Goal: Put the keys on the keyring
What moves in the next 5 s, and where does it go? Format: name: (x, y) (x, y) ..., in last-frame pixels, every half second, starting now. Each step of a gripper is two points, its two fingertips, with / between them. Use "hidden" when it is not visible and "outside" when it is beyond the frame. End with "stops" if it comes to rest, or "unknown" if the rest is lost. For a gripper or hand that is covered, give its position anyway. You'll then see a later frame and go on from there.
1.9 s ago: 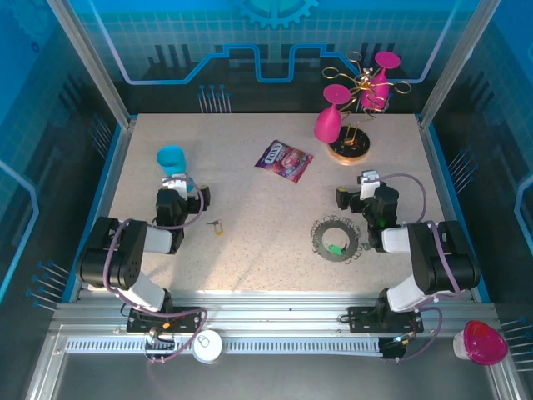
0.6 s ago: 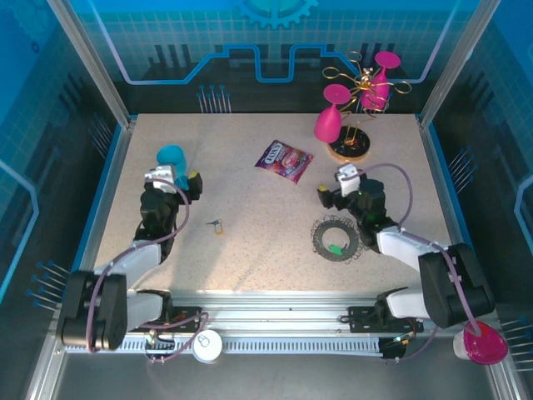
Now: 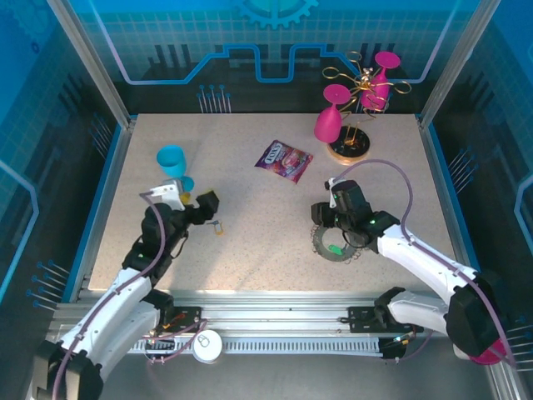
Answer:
metal keyring disc with green-tagged keys: (336, 239) (336, 239) (336, 239) (336, 239) (336, 239) (336, 239) (336, 239) (334, 239) (331, 238) (311, 241) (292, 244)
robot's left gripper: (189, 193)/(212, 190) (212, 209)/(234, 206) (210, 218)/(232, 212) (215, 213)/(236, 208) (219, 208)/(240, 204) (221, 208)/(241, 204) (221, 209)/(242, 204) (222, 210)/(243, 205) (221, 204)/(242, 201) (235, 202)/(253, 212) (271, 223)/(275, 235)
robot's right gripper: (315, 209)/(328, 208) (304, 232)/(316, 225) (314, 238)/(321, 226) (332, 259)/(333, 245) (325, 265)/(325, 255) (319, 261)/(319, 252) (319, 259)/(319, 252) (319, 255)/(319, 251) (311, 241)/(312, 241) (302, 240)/(302, 240) (294, 232)/(294, 232)

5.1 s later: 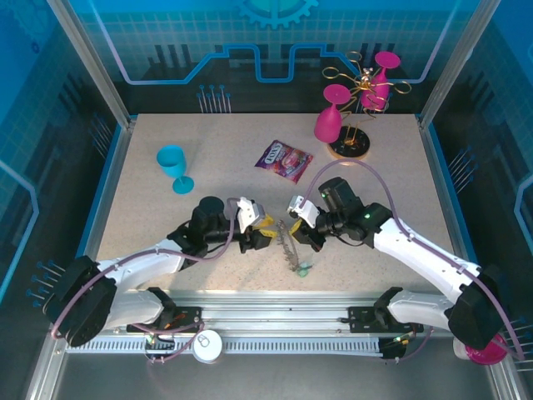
metal keyring disc with green-tagged keys: (288, 245) (288, 248) (285, 248) (284, 248) (284, 248) (283, 249) (281, 248) (280, 248) (279, 248) (277, 247) (273, 248)
robot's left gripper: (274, 223)/(277, 234) (280, 231)/(282, 239) (284, 233)/(285, 240) (283, 237)/(284, 243) (283, 241)/(283, 241) (279, 241)/(279, 241) (280, 239)/(280, 239) (280, 240)/(280, 240) (274, 232)/(275, 242) (271, 236)/(272, 244) (271, 237)/(272, 243)
robot's right gripper: (292, 234)/(292, 234) (288, 240)/(288, 240) (287, 239)/(287, 238) (286, 237)/(286, 237) (284, 238)/(284, 238) (290, 244)/(293, 233) (285, 239)/(286, 233) (282, 239)/(283, 238) (282, 235)/(282, 235) (279, 236)/(279, 236) (274, 239)/(274, 239)

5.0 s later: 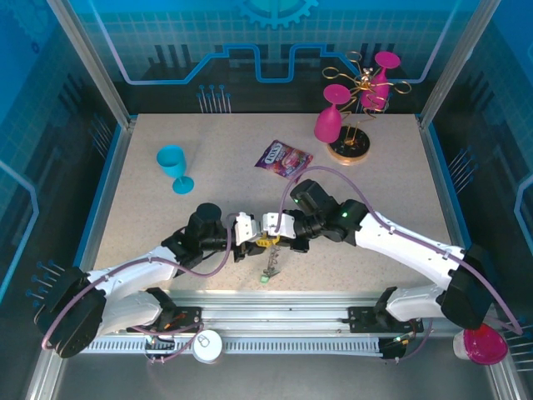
metal keyring disc with green-tagged keys: (273, 248) (273, 247) (274, 247) (274, 247) (272, 245) (271, 246) (271, 248) (268, 247) (268, 245) (265, 238) (242, 215)
robot's left gripper: (271, 237)/(272, 243) (272, 239)/(272, 239) (276, 236)/(276, 237) (276, 237)/(276, 237) (272, 234)/(273, 239) (270, 239)/(271, 243) (269, 243)/(269, 243) (267, 238)/(267, 238) (265, 236)/(265, 236) (261, 227)/(261, 227) (241, 209)/(241, 209)
robot's right gripper: (274, 239)/(274, 239) (286, 235)/(288, 227) (278, 238)/(278, 232) (278, 236)/(278, 236) (277, 233)/(277, 233) (272, 238)/(272, 237) (269, 241)/(268, 237) (280, 231)/(283, 222) (278, 230)/(281, 222) (279, 227)/(281, 222) (287, 218)/(288, 218)

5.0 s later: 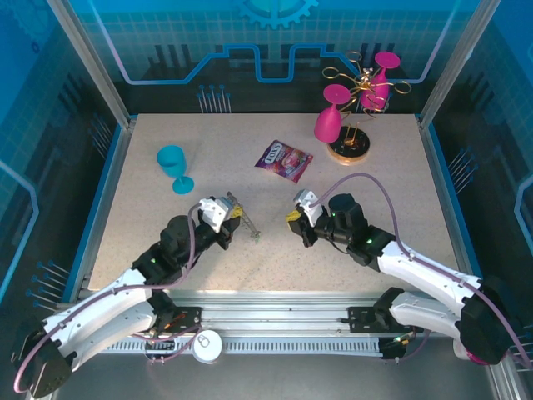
metal keyring disc with green-tagged keys: (242, 215) (216, 213) (175, 223) (167, 228) (169, 229) (171, 229) (171, 229) (171, 229) (171, 229) (172, 228) (177, 228)
robot's left gripper: (241, 209)/(241, 210) (211, 204)/(211, 204) (164, 210)/(165, 210) (155, 217)/(155, 217) (160, 217)/(160, 217) stops
robot's right gripper: (287, 218)/(288, 218) (269, 218)/(270, 216) (235, 221)/(238, 217) (217, 223)/(224, 218) (214, 224)/(220, 219) (214, 224)/(221, 218) (216, 222)/(222, 216) (216, 223)/(222, 218) (217, 224)/(223, 219) (217, 222)/(220, 219) (224, 223)/(225, 223)

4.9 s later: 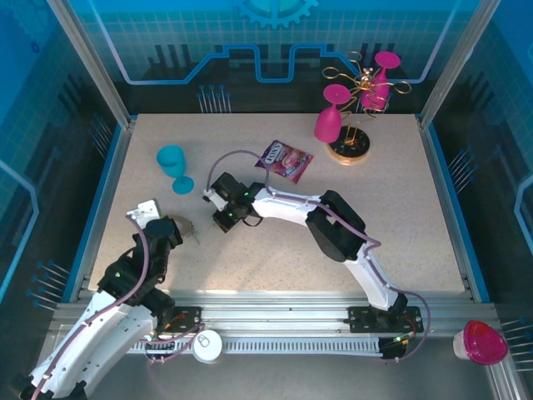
metal keyring disc with green-tagged keys: (172, 228) (197, 225) (241, 233) (242, 232) (244, 233) stops
robot's left gripper: (162, 218)/(162, 218) (191, 212)/(191, 212) (234, 221)/(234, 221) (239, 224)/(239, 224) stops
robot's right gripper: (220, 222)/(220, 222) (270, 238)/(270, 238) (289, 250)/(294, 247) (291, 244)/(298, 240) (286, 244)/(296, 247) (290, 246)/(299, 253) (289, 249)/(297, 255) (288, 250)/(292, 253) (285, 247)/(290, 250) stops

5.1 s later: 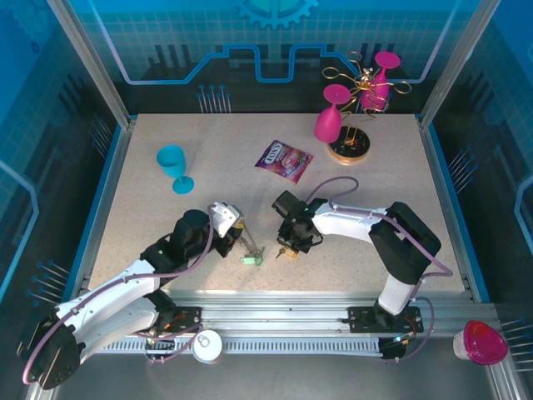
metal keyring disc with green-tagged keys: (247, 233) (247, 233) (246, 233) (245, 233) (248, 237) (254, 243) stops
key with yellow tag: (287, 252) (286, 252) (282, 248) (271, 233) (270, 229) (265, 233) (260, 234) stops
robot's left gripper: (242, 225)/(242, 225) (242, 225)/(242, 225) (242, 225)/(242, 225) (240, 225)/(240, 225) (246, 229)/(246, 229) (254, 234)/(254, 234) stops
robot's right gripper: (285, 245)/(290, 247) (284, 245)/(287, 247) (285, 245)/(285, 245) (271, 222)/(272, 222) (268, 225)/(269, 225) (265, 226)/(265, 226) (260, 230)/(260, 229) stops

